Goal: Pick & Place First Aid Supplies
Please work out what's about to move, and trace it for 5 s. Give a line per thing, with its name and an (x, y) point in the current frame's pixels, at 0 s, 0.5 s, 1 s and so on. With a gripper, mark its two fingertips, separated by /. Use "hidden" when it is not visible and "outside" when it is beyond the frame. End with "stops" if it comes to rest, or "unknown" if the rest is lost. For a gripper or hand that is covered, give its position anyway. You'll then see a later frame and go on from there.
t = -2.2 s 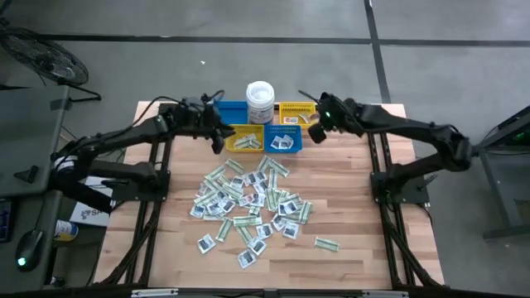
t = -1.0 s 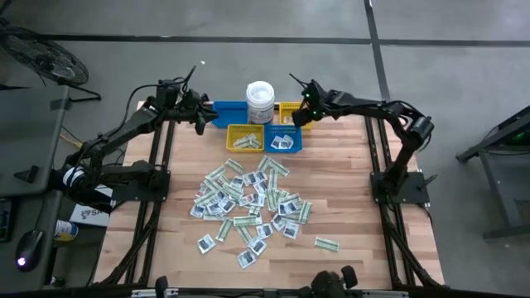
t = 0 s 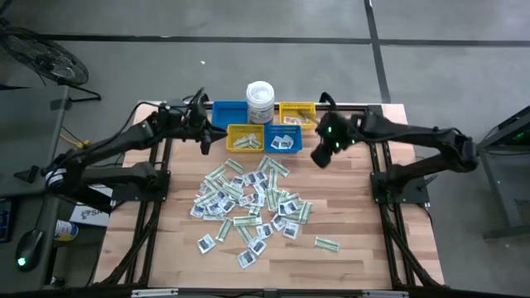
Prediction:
green-white wrapped bandage: (306, 213) (306, 213) (306, 213) (306, 213) (306, 213) (301, 199) (296, 182) (291, 169) (287, 165) (284, 160) (282, 157)
robot's left gripper: (226, 131)/(228, 134) (232, 148)/(233, 151) (233, 158)/(234, 161) (233, 158)/(234, 161) (233, 158)/(234, 162) (233, 158)/(234, 162) (238, 159)/(239, 162) (255, 172)/(255, 175) (269, 174)/(268, 177) (279, 164)/(277, 167) (281, 164)/(280, 167)
robot's right gripper: (314, 155)/(318, 151) (316, 195)/(318, 189) (309, 207)/(310, 200) (308, 209)/(310, 203) (313, 206)/(314, 204) (314, 201)/(314, 201) (299, 176)/(299, 176) (287, 158)/(287, 158) (275, 160)/(275, 160) (276, 153)/(276, 153) (279, 149)/(279, 149)

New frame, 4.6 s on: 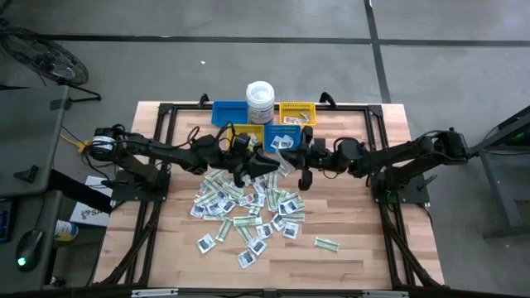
green-white wrapped bandage: (283, 158) (282, 157) (279, 156) (277, 154) (277, 153) (277, 150) (273, 148) (268, 146) (262, 145) stops
robot's left gripper: (280, 164)/(278, 167) (281, 163)/(280, 167) (281, 164)/(279, 167) (279, 167)/(277, 170) (280, 165)/(278, 168) (279, 157)/(274, 165) (277, 151)/(271, 158) (273, 150)/(266, 158) (274, 149)/(267, 156) (273, 152)/(273, 153) (274, 154)/(274, 154)
robot's right gripper: (277, 152)/(277, 152) (279, 150)/(279, 150) (272, 149)/(272, 149) (272, 149)/(272, 149) (272, 147)/(272, 147) (275, 142)/(275, 142) (272, 138)/(272, 138) (263, 138)/(263, 138) stops

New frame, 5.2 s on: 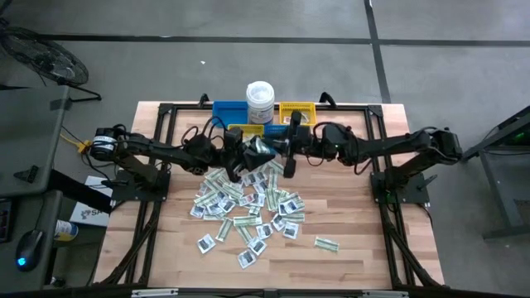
green-white wrapped bandage: (260, 144) (267, 137) (267, 133) (249, 134) (246, 137) stops
robot's left gripper: (274, 155)/(274, 155) (277, 151)/(277, 151) (277, 143)/(277, 143) (251, 147)/(251, 147) (246, 146)/(246, 146) (244, 145)/(247, 146) (241, 137)/(246, 140) (234, 144)/(238, 150) (235, 160)/(237, 168) stops
robot's right gripper: (262, 140)/(263, 137) (276, 121)/(283, 110) (302, 114)/(310, 104) (305, 118)/(312, 108) (304, 119)/(311, 110) (304, 121)/(311, 112) (303, 136)/(308, 128) (317, 177)/(324, 174) (325, 219)/(333, 219) (334, 248)/(345, 248) (331, 249)/(341, 248)

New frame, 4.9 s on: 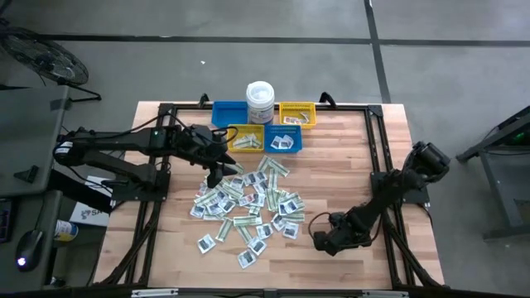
green-white wrapped bandage: hidden hidden hidden (317, 232) (302, 188) (291, 156) (286, 149) (278, 149) (277, 149) (269, 148) (258, 144)
robot's left gripper: (235, 163)/(237, 172) (235, 164)/(236, 173) (234, 165)/(235, 174) (234, 165)/(236, 174) (244, 162)/(245, 171) (270, 156)/(271, 165) (274, 147)/(276, 155) (274, 148)/(276, 153) (275, 150)/(275, 150) (273, 152)/(273, 152) (255, 145)/(255, 145)
robot's right gripper: (331, 249)/(342, 248) (334, 245)/(341, 245) (336, 242)/(336, 242) (325, 230)/(325, 230) (308, 187)/(308, 187) (300, 156)/(300, 156) (294, 148)/(294, 148) (287, 147)/(287, 147) (286, 149)/(286, 149) (286, 150)/(289, 145) (299, 142)/(304, 135)

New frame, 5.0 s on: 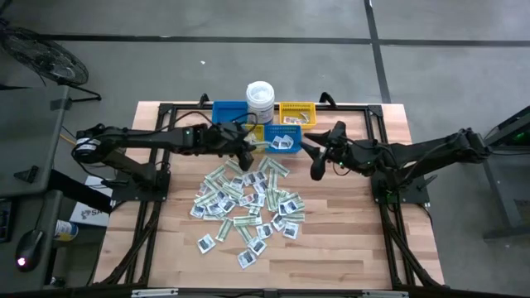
green-white wrapped bandage: (258, 144) (244, 137) stops
robot's left gripper: (255, 145)/(255, 145) (242, 140)/(242, 140) (241, 137)/(241, 137) (241, 136)/(244, 137) (242, 134)/(246, 137) (243, 151)/(245, 155) (246, 169)/(247, 174) stops
robot's right gripper: (299, 142)/(304, 135) (300, 143)/(304, 135) (301, 141)/(305, 134) (301, 143)/(306, 136) (303, 162)/(307, 156) (304, 202)/(305, 195) (300, 212)/(300, 203) (300, 211)/(298, 204) (298, 211)/(295, 204) stops

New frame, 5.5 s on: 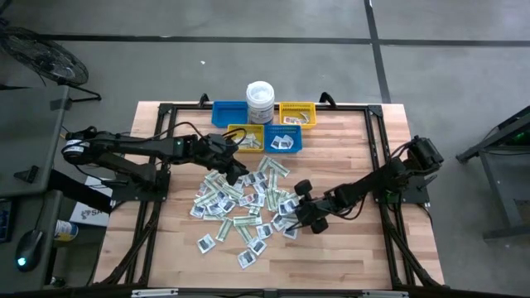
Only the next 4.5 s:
square alcohol wipe packet: (290, 205) (289, 194) (294, 181) (309, 167) (310, 153) (301, 148) (286, 139) (273, 136) (265, 147) (263, 149)
robot's left gripper: (246, 168)/(249, 172) (246, 167)/(249, 171) (247, 166)/(250, 170) (245, 155)/(249, 159) (241, 128)/(246, 133) (243, 122)/(248, 128) (255, 131)/(257, 133) (258, 138)/(260, 137) (258, 141)/(261, 140) (258, 146)/(261, 145)
robot's right gripper: (296, 209)/(295, 208) (293, 203)/(293, 203) (300, 185)/(300, 185) (315, 172)/(315, 172) (315, 158)/(315, 158) (307, 155)/(307, 155) (290, 144)/(290, 144) (278, 141)/(278, 141) (270, 153)/(270, 153) (270, 154)/(270, 154)

